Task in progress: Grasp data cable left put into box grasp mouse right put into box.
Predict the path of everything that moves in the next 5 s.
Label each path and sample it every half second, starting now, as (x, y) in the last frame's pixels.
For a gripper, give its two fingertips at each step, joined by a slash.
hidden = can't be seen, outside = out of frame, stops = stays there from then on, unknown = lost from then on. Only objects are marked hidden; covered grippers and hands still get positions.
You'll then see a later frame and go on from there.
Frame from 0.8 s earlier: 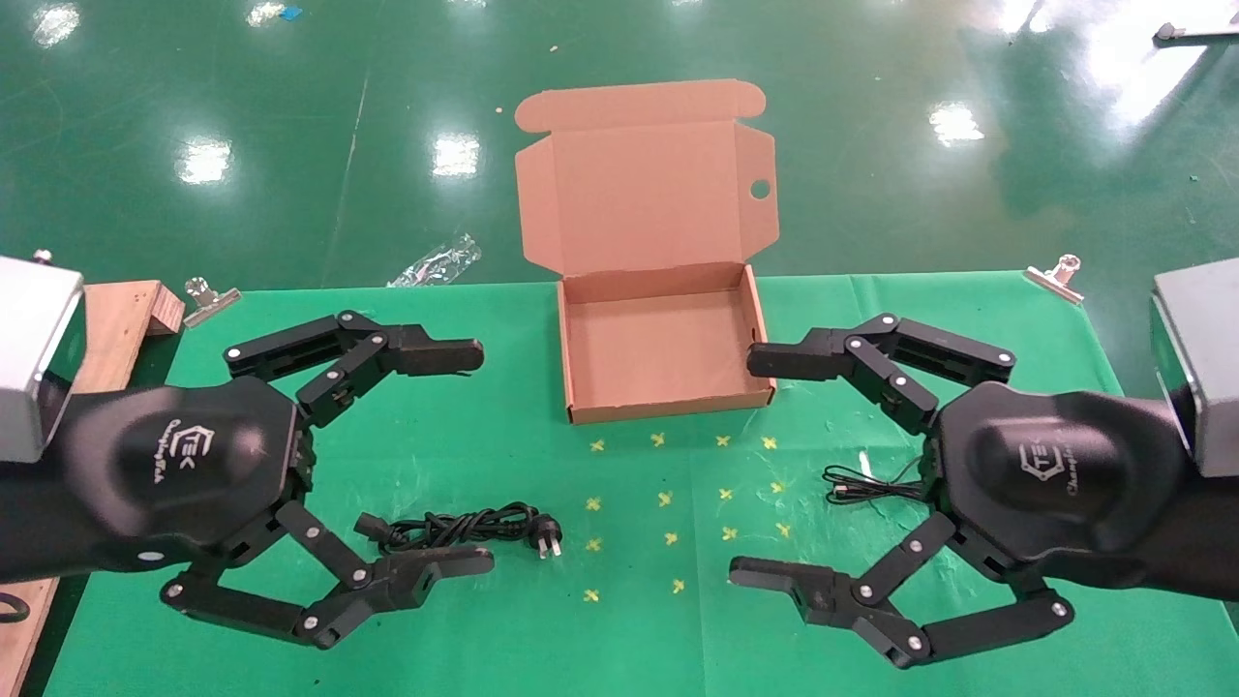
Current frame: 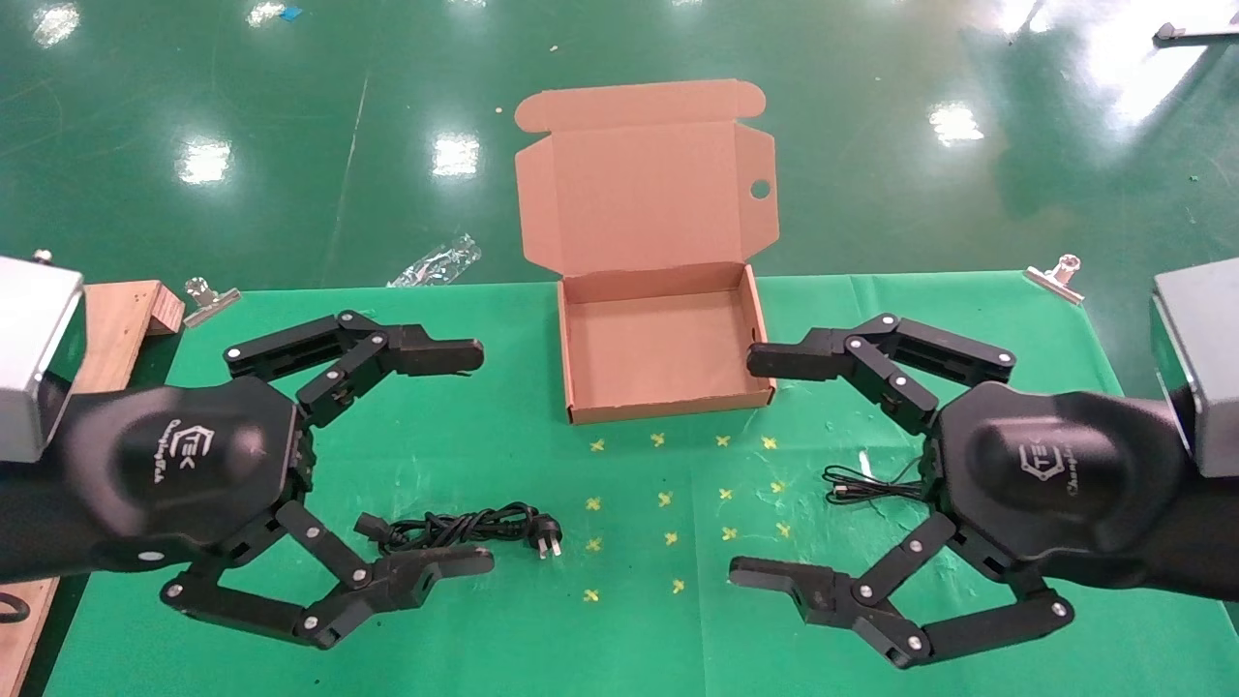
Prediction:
black bundled power cable: (463, 529) (463, 529) (463, 529) (463, 529) (463, 529) (463, 529) (463, 529) (465, 521) (467, 512) (463, 494) (596, 367)
black wired mouse: (980, 467) (980, 467) (980, 467) (980, 467) (980, 467) (980, 467) (980, 467) (980, 467) (980, 467) (990, 417) (898, 290)
robot's left gripper: (477, 578)/(475, 423) (443, 651)/(452, 545) (465, 578)/(466, 499) (463, 553)/(462, 478) (463, 553)/(462, 478) (463, 553)/(462, 478) (464, 550)/(463, 480) (468, 539)/(467, 491) (470, 526)/(469, 505) (470, 514)/(469, 498) (574, 385)/(572, 369)
robot's right gripper: (779, 551)/(789, 399) (841, 607)/(849, 487) (865, 614)/(875, 499) (903, 641)/(915, 539) (933, 564)/(950, 488) (913, 522)/(932, 455) (910, 521)/(930, 456) (910, 513)/(926, 461) (914, 493)/(922, 468) (936, 418)/(939, 412) (971, 257)/(974, 254)

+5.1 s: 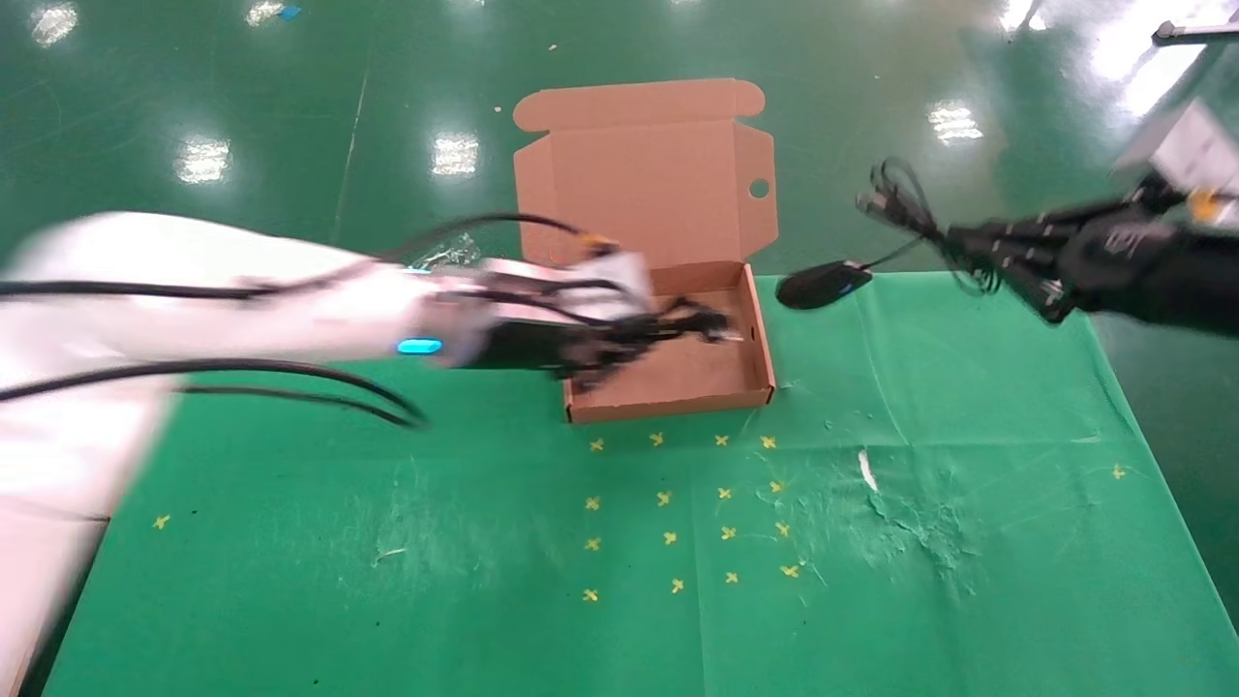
black bundled power cable: (641, 329) (689, 356) (686, 356) stops
black wired mouse: (865, 259) (925, 225) (826, 273) (726, 321) (664, 348) (648, 362) stops
robot's left gripper: (610, 369)/(608, 354) (676, 365)/(675, 349) (562, 299)/(553, 271) (512, 286)/(492, 236) (510, 292)/(485, 229) (511, 293)/(486, 229) (512, 293)/(486, 229) (512, 293)/(486, 229) (516, 310)/(488, 248) (541, 377)/(509, 318) (561, 416)/(528, 350)
robot's right gripper: (975, 233)/(978, 230) (977, 162)/(980, 158) (855, 177)/(858, 173) (728, 284)/(730, 281) (726, 308)/(728, 305) (724, 311)/(732, 301) (716, 326)/(739, 293) (718, 354)/(753, 290) (733, 403)/(765, 306) (763, 498)/(779, 355) (775, 535)/(785, 375)

